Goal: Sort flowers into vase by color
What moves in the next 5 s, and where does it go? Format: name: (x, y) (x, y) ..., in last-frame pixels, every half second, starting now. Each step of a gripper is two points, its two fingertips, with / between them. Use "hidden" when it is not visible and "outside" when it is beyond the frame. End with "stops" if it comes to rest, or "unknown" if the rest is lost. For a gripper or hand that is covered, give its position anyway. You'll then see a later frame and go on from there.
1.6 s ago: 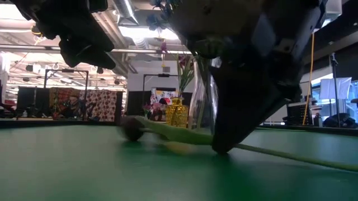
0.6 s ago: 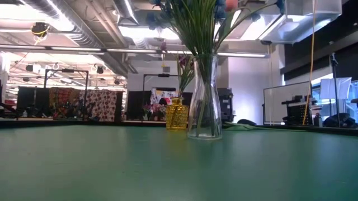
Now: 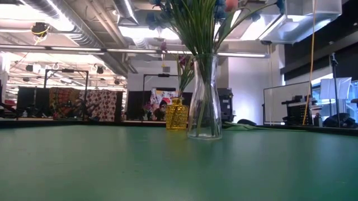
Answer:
dark purple tulip with green leaves: hidden hidden hidden hidden hidden hidden hidden hidden hidden (163, 23) (175, 42)
robot's left gripper: outside outside outside outside outside outside outside outside outside (158, 36)/(158, 36) (175, 60)/(175, 59)

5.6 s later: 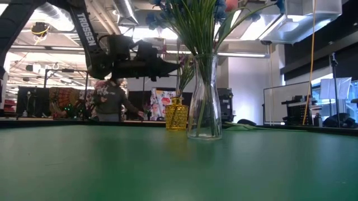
dark purple tulip with green leaves: (180, 51) (185, 67) (187, 74) stops
robot's left gripper: (179, 66)/(179, 66) (182, 79)/(182, 79) (176, 92)/(178, 89) (157, 80)/(159, 77) (143, 39)/(144, 34) (137, 25)/(136, 17) (138, 21)/(136, 11) (137, 12)/(133, 0) (136, 7)/outside stops
robot's right gripper: outside outside outside outside outside/(248, 12) (256, 14)/(264, 19) (266, 67)/(275, 67) (261, 100)/(267, 99) (260, 117)/(265, 115) (264, 127)/(269, 125) (270, 130)/(272, 130)

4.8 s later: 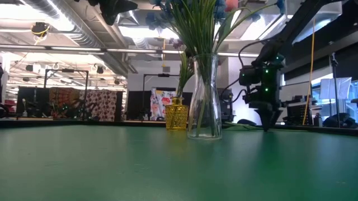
dark purple tulip with green leaves: (247, 127) (255, 126) (251, 77) hidden hidden hidden hidden hidden hidden hidden hidden
robot's left gripper: (136, 6)/outside (136, 6)/outside (136, 6)/outside outside outside outside outside outside outside outside outside
robot's right gripper: (265, 130)/(269, 129) (270, 127)/(271, 127) (258, 81)/(258, 81) (254, 23)/(254, 23) outside outside outside outside outside outside outside

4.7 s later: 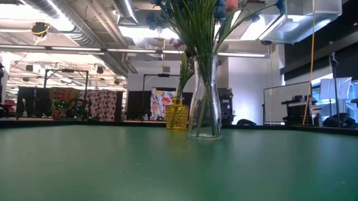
dark purple tulip with green leaves: hidden hidden hidden (156, 15) (163, 30) (168, 42) (165, 58) (162, 68) stops
robot's left gripper: outside outside outside (159, 21)/(159, 21) (171, 43)/(171, 43) (176, 57)/(176, 56) (171, 74)/(172, 72) (162, 85)/(165, 83) (140, 75)/(142, 73) (122, 53)/(125, 48) (123, 34)/(123, 23)
robot's right gripper: outside outside outside outside outside/(234, 1) outside/(235, 2) outside/(233, 4) outside/(237, 0) outside/(247, 7) (289, 25)/(290, 38) outside

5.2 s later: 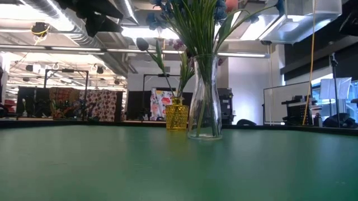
magenta flower bunch with grassy leaves: hidden hidden hidden hidden hidden (338, 25) (313, 3) hidden (237, 3) (230, 2) (178, 2)
robot's left gripper: (122, 30)/(122, 18) (123, 32)/(122, 19) (126, 39)/(125, 28) (126, 34)/(123, 21) (122, 16)/outside outside outside outside outside outside outside

